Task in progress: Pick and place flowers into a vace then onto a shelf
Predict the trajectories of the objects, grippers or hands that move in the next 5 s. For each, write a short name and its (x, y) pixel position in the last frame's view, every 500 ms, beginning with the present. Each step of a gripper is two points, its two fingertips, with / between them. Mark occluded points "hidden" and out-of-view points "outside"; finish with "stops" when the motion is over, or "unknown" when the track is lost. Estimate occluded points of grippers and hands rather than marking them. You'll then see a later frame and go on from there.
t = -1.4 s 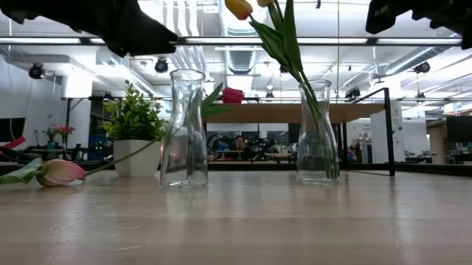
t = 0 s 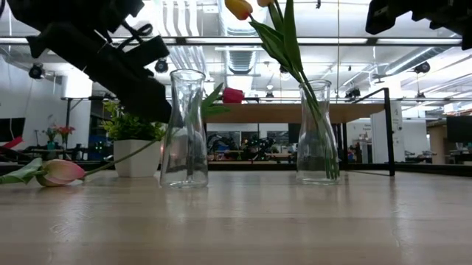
red tulip: (181, 122) (181, 122) (181, 122) (181, 122) (176, 89) (169, 48) (176, 36) (191, 45) (206, 53) (204, 56) (201, 59)
robot's left gripper: (174, 105)/(182, 113) (180, 100)/(190, 106) (182, 109)/(192, 117) (185, 110)/(190, 115) (186, 77)/(186, 77) outside outside outside outside outside outside

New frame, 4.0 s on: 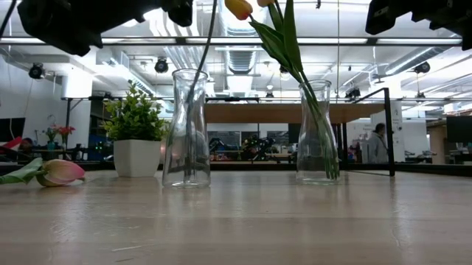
red tulip: (206, 53) (204, 56) (201, 59) (199, 63) (198, 65) (198, 68) (198, 72) (200, 75) (207, 77) stops
robot's left gripper: outside outside outside outside outside outside outside outside (216, 0)/outside outside outside

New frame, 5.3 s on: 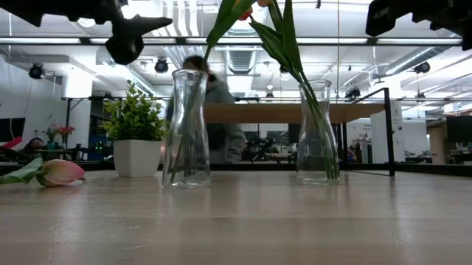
light pink tulip: (41, 174) (41, 174) (41, 174) (41, 174) (36, 174) (42, 171) (56, 135) (91, 83) (113, 66) (146, 60) (175, 47)
robot's left gripper: (165, 14)/outside (141, 72)/(147, 53) (78, 107)/(95, 98) (21, 153)/(40, 154) (15, 175)/(29, 180) (15, 186)/(15, 186) (54, 135)/(54, 135) (120, 62)/(120, 62) (144, 31)/(144, 31) outside outside

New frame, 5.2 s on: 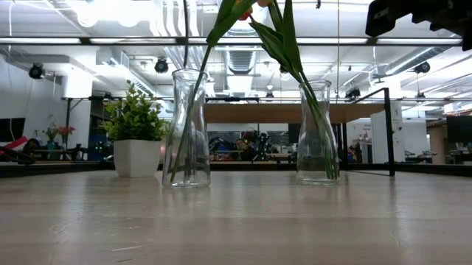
light pink tulip: (186, 41) (194, 66) (197, 77) (192, 75) (187, 74) (187, 78) (194, 78) stops
robot's left gripper: outside outside (211, 7)/(211, 7) (211, 8)/(211, 5) (192, 2)/outside (189, 16)/outside (176, 30)/(167, 4) (119, 64)/(131, 27) (39, 111)/(83, 90) outside/(37, 130) outside

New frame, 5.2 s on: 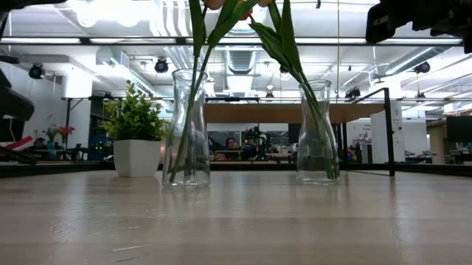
pink tulip: hidden hidden hidden hidden hidden hidden (7, 169) (3, 169) (8, 171) (16, 173) (34, 159)

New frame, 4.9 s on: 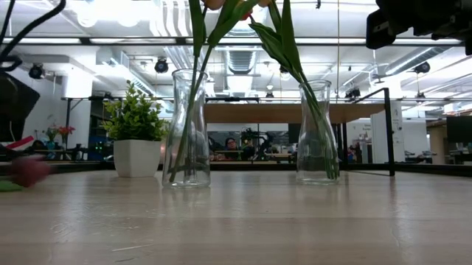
pink tulip: (23, 174) (77, 99) (130, 35) (169, 29) (182, 47) (183, 68) (188, 77) stops
robot's left gripper: outside (86, 85)/(86, 85) outside outside outside outside (181, 1)/outside outside (118, 39)/(115, 37) (104, 32)/(104, 32) (105, 29)/(104, 29)
robot's right gripper: outside outside outside outside outside outside outside outside (369, 3)/(364, 7) (345, 71)/(333, 81) (329, 94)/(317, 108)

